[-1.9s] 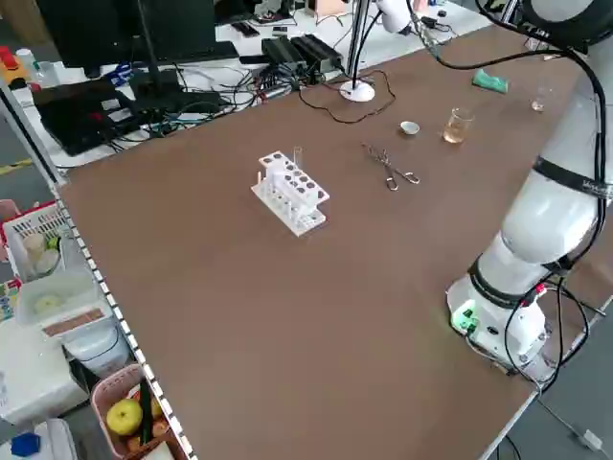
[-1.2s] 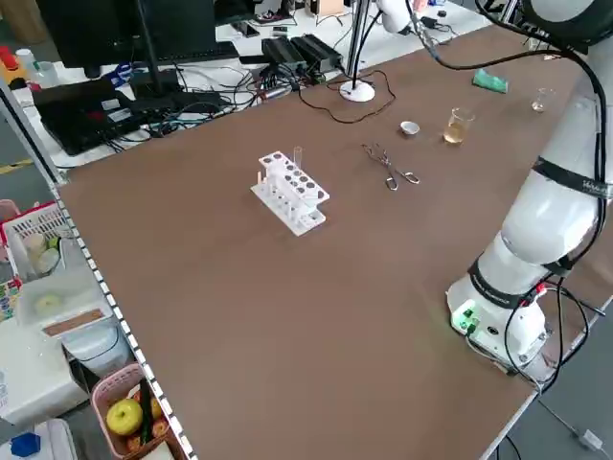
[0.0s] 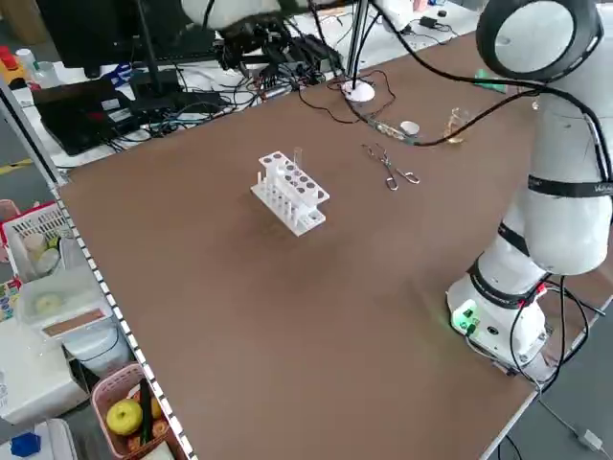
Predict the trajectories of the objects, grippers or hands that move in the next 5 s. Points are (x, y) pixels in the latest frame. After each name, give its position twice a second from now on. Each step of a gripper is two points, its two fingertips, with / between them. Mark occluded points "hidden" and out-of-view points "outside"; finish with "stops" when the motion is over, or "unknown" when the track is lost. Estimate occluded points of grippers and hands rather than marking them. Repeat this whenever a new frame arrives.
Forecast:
robot's left gripper: (286, 59)/(250, 73) (275, 119)/(244, 127) (278, 145)/(252, 139) (290, 159)/(268, 148) (298, 159)/(277, 149) (302, 160)/(282, 148) (305, 160)/(289, 150) (306, 161)/(291, 153) (303, 160)/(294, 155) (303, 157)/(297, 153) (304, 150)/(299, 147)
robot's right gripper: (564, 8)/(567, 9) (557, 30)/(567, 31) (544, 58)/(560, 60) (541, 72)/(559, 77) (542, 87)/(562, 94) (542, 97)/(564, 102) (543, 94)/(566, 100) (541, 93)/(563, 99) (538, 94)/(560, 100) (534, 98)/(555, 104) (531, 100)/(553, 107)

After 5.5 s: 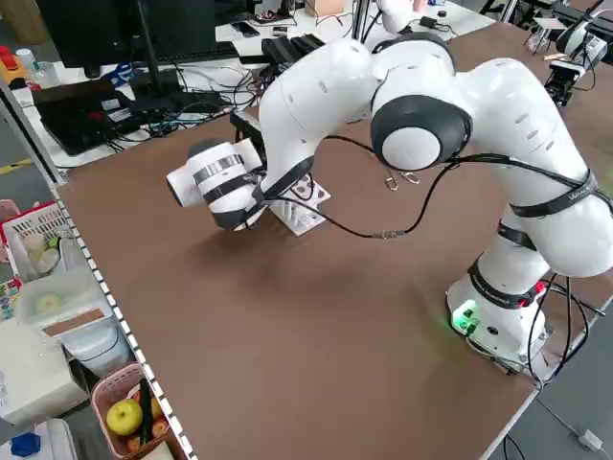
clear glass test tube: hidden hidden hidden hidden (340, 100) (370, 94) (399, 90) (423, 92) (434, 97) (445, 103) (443, 105)
robot's left gripper: (308, 134)/(303, 131) (308, 119)/(303, 115) (320, 102)/(315, 98) (343, 78)/(339, 75) (363, 73)/(358, 71) (387, 70)/(382, 68) (415, 68)/(410, 67) (436, 77)/(431, 75) (451, 86)/(446, 85) (459, 94)/(454, 92) (454, 101)/(449, 99)
robot's right gripper: (531, 101)/(553, 107) (529, 102)/(550, 108) (530, 104)/(547, 109) (532, 105)/(541, 108) (529, 104)/(538, 107) (520, 101)/(528, 104) (507, 101)/(516, 104) (496, 102)/(505, 105) stops

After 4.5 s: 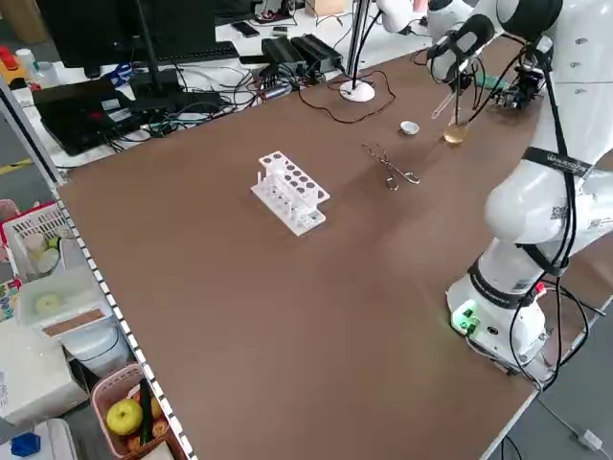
clear glass test tube: (445, 103) (443, 105) (441, 108) (443, 110) (445, 112) (447, 113) (450, 113) (454, 112) (455, 112) (455, 109) (452, 101)
robot's left gripper: (459, 94)/(454, 92) (454, 101)/(449, 99) (452, 105)/(447, 103) (453, 109)/(448, 107) (455, 111)/(450, 108) (452, 113)/(447, 111) (453, 115)/(448, 112) (457, 114)/(452, 111) (457, 115)/(453, 112) (456, 115)/(452, 112) (454, 110)/(449, 107)

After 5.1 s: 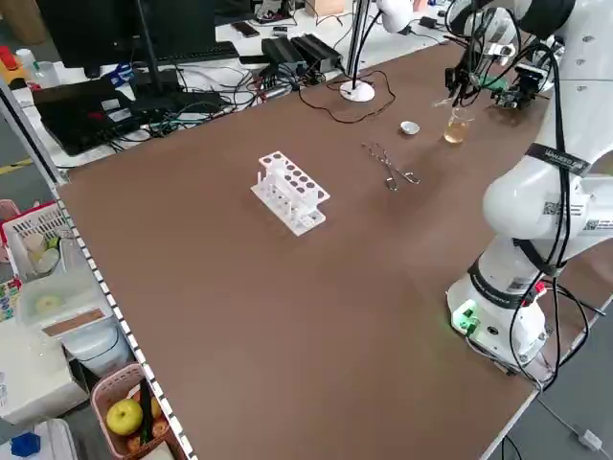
clear glass test tube: (451, 100) (399, 88) (347, 77) hidden hidden hidden hidden hidden hidden hidden hidden
robot's left gripper: (453, 107)/(448, 104) (414, 85)/(409, 82) (365, 72)/(360, 69) (342, 73)/(337, 70) (334, 71)/(329, 67) (312, 99)/(307, 95) (309, 113)/(304, 110) (312, 124)/(306, 120) (312, 126)/(306, 122) (310, 131)/(304, 127) (310, 135)/(304, 131)
robot's right gripper: (496, 102)/(504, 106) (493, 102)/(501, 105) (482, 100)/(490, 103) (476, 96)/(484, 99) (473, 96)/(481, 97) (471, 94)/(479, 95) (468, 95)/(476, 95) (468, 97)/(476, 97) (468, 99)/(476, 97) (467, 103)/(475, 99) (467, 106)/(475, 102)

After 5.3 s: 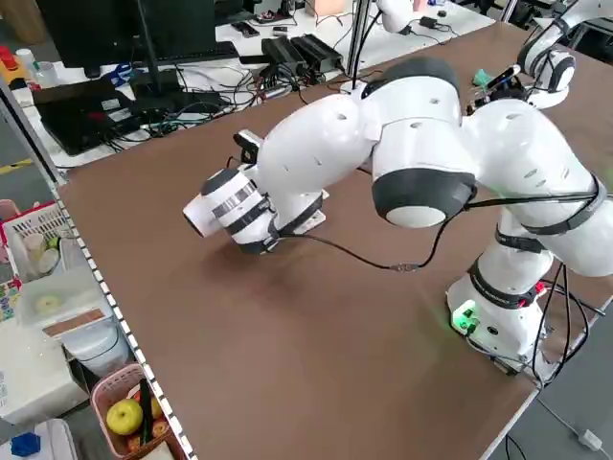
robot's left gripper: (309, 137)/(303, 133) (307, 138)/(301, 134) (307, 140)/(301, 136) (307, 144)/(301, 140) (305, 147)/(299, 144) (302, 153)/(296, 149) (301, 154)/(295, 150) (302, 156)/(296, 152) (302, 158)/(294, 152) (301, 158)/(290, 151) (297, 161)/(273, 145)
robot's right gripper: (468, 109)/(475, 104) (468, 112)/(475, 106) (468, 114)/(474, 107) (468, 113)/(474, 105) (467, 112)/(472, 104) (467, 108)/(472, 99) (466, 106)/(470, 97) (465, 104)/(469, 94) stops

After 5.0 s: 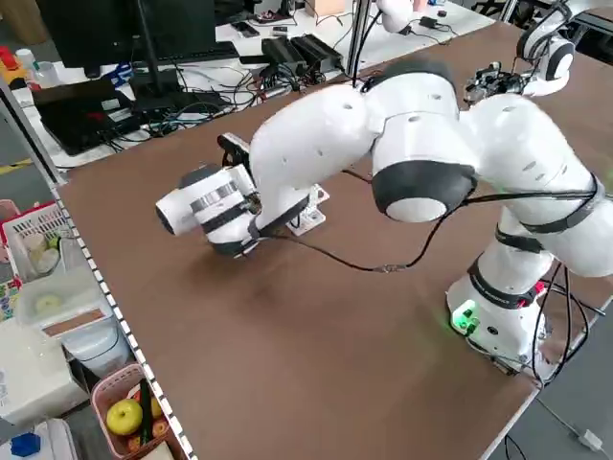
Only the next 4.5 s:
small clear glass beaker: (467, 99) hidden hidden hidden (468, 97) (471, 95) (473, 92) (475, 89) (477, 82) (479, 76)
robot's left gripper: (297, 161)/(273, 145) (284, 148)/(258, 128) (287, 106)/(257, 91) (311, 60)/(279, 51) (345, 45)/(310, 39) (359, 30)/(321, 29) (354, 18)/(316, 16) (361, 11)/(327, 12) (359, 7)/(326, 9) (363, 1)/(329, 3)
robot's right gripper: (464, 101)/(466, 90) (463, 98)/(465, 87) (463, 98)/(464, 86) (465, 99)/(465, 88) (465, 101)/(465, 90) (464, 97)/(465, 85) (464, 93)/(467, 83) (467, 99)/(471, 92) (470, 93)/(476, 88) (469, 83)/(475, 82)

